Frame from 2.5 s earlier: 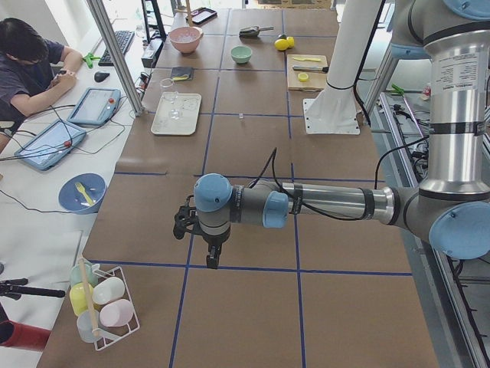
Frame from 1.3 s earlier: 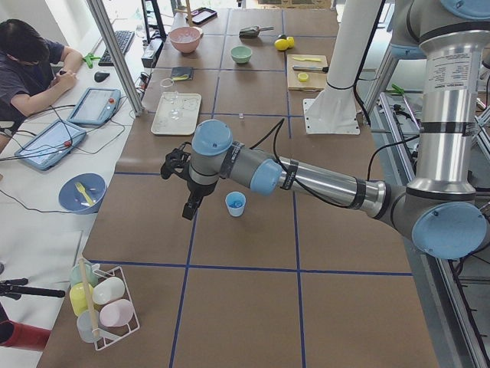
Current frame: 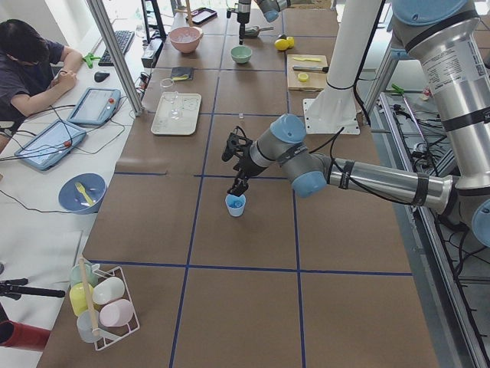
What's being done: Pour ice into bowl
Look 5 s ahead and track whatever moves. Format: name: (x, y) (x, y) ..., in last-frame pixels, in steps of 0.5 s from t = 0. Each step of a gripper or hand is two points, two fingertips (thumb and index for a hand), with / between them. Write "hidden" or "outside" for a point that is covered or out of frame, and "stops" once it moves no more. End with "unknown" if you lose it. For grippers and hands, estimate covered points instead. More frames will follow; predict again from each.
green bowl: (241, 54) (241, 54) (240, 52) (239, 49) (237, 47) (232, 54) (236, 71) (241, 90) (245, 106) (246, 120) (247, 133)
robot's left gripper: (229, 193)/(235, 171) (228, 193)/(234, 172) (228, 193)/(234, 172) (238, 194)/(242, 173) (245, 195)/(248, 174) (254, 208)/(253, 187) (256, 214)/(255, 194) (251, 215)/(251, 197) (250, 216)/(250, 198) (247, 218)/(247, 200) (242, 221)/(241, 203)
robot's right gripper: (241, 47)/(242, 41) (243, 53)/(244, 48) (244, 54)/(244, 53) (245, 51)/(245, 51) (239, 48)/(239, 47) (234, 53)/(235, 53) (238, 70)/(238, 70) (247, 86)/(248, 86) (250, 107)/(250, 107) (250, 122)/(251, 122) (252, 129)/(252, 128)

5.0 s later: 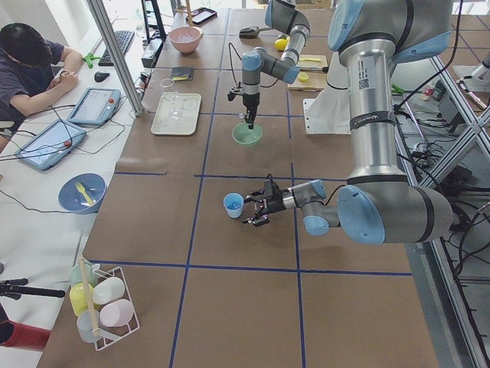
light blue cup: (234, 205) (234, 205) (234, 205) (232, 204) (231, 204) (226, 194) (217, 170) (217, 160) (216, 150) (221, 143) (229, 137)
robot's left gripper: (242, 221)/(241, 203) (241, 219)/(241, 201) (241, 219)/(240, 201) (234, 219)/(233, 201) (227, 218)/(226, 201) (220, 202)/(220, 189) (210, 178)/(213, 167) (207, 164)/(212, 157) (207, 152)/(212, 148) (213, 143)/(219, 143) (227, 138)/(232, 141)
robot's right gripper: (252, 130)/(252, 129) (249, 133)/(249, 132) (245, 133)/(246, 133) (242, 136)/(245, 130) (241, 135)/(246, 126) (238, 132)/(243, 124) (233, 125)/(239, 117) (233, 110)/(238, 103) (233, 104)/(238, 98) (234, 100)/(238, 93) (235, 98)/(239, 91)

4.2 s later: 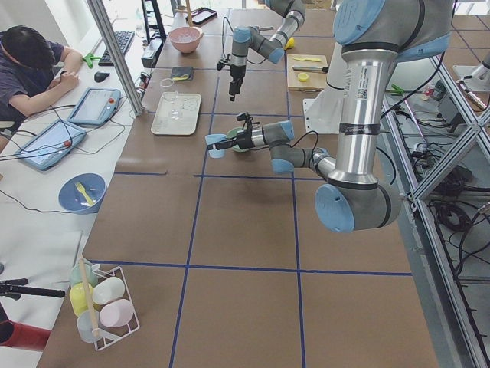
light blue cup: (216, 146) (224, 140) (232, 135) (237, 132) (237, 131) (236, 129) (236, 128) (236, 127) (236, 126) (237, 124) (242, 124)
robot's left gripper: (208, 148)/(213, 145) (219, 141)/(224, 142) (229, 134)/(233, 140) (228, 127)/(232, 139) (228, 124)/(231, 138) (228, 122)/(231, 136) (228, 122)/(231, 136) (228, 121)/(231, 135) (228, 119)/(231, 131) (229, 121)/(232, 129) (233, 126)/(237, 125)

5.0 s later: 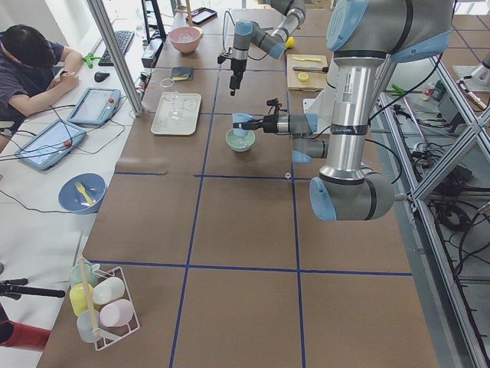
light blue cup: (242, 124) (242, 138) (241, 153) (241, 167) (239, 181) (236, 191) (234, 200) (234, 201) (232, 202) stops
hand on the left: (68, 73)/(75, 74) (68, 73)/(75, 74) (68, 73)/(75, 74) (68, 73)/(75, 74) (68, 73)/(75, 74) (68, 73)/(75, 74) (68, 73)/(75, 74) (68, 73)/(75, 74) (77, 66)/(84, 67) (85, 60)/(94, 61) (89, 56)/(97, 57)
robot's left gripper: (233, 126)/(237, 124) (235, 128)/(240, 121) (234, 147)/(238, 139) (233, 173)/(237, 164) (230, 191)/(234, 178) (229, 202)/(232, 189) (228, 209)/(231, 196) (228, 210)/(231, 198) (228, 212)/(231, 199) (225, 213)/(228, 199) (223, 214)/(228, 197)

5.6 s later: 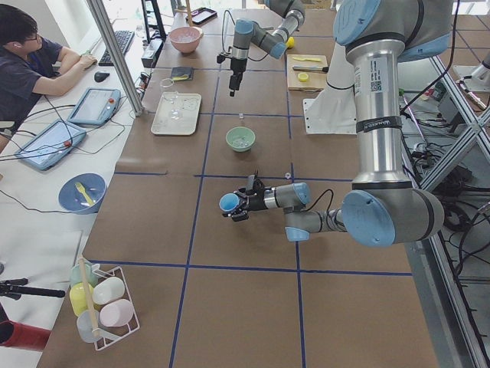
light blue cup: (230, 204) (231, 205) (232, 206) (234, 206) (236, 207) stops
robot's left gripper: (223, 214)/(228, 197) (223, 215)/(228, 197) (226, 218)/(231, 201) (229, 216)/(234, 199) (234, 219)/(238, 201) (237, 219)/(242, 200) (240, 211)/(245, 191) (241, 195)/(247, 175) (235, 183)/(242, 165) (214, 180)/(223, 164) (187, 178)/(197, 163)
robot's right gripper: (233, 98)/(237, 92) (233, 98)/(237, 92) (234, 98)/(238, 93) (234, 99)/(239, 93) (235, 99)/(239, 93) (236, 100)/(240, 94) (237, 101)/(241, 95) (239, 103)/(243, 97) (237, 113)/(241, 106) (237, 129)/(241, 120) (243, 137)/(246, 128)

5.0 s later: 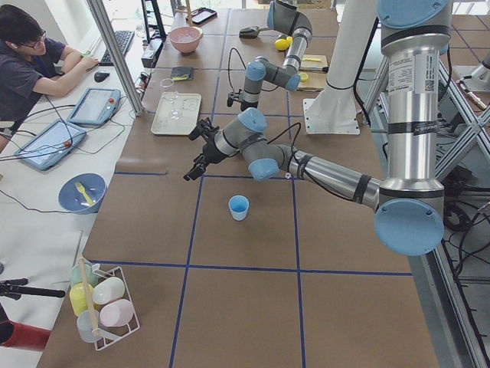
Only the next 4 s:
green bowl: hidden hidden hidden hidden (235, 63) (237, 48) (241, 46) (244, 46) (246, 48)
robot's left gripper: (186, 178)/(195, 164) (180, 184)/(191, 171) (188, 192)/(199, 176) (191, 209)/(203, 191) (190, 230)/(205, 211) (196, 233)/(210, 212) stops
robot's right gripper: (244, 137)/(246, 128) (244, 135)/(244, 134) (240, 124)/(240, 124) (242, 89)/(242, 89) (236, 60)/(236, 60) (239, 45)/(239, 45) (244, 41)/(244, 41) stops

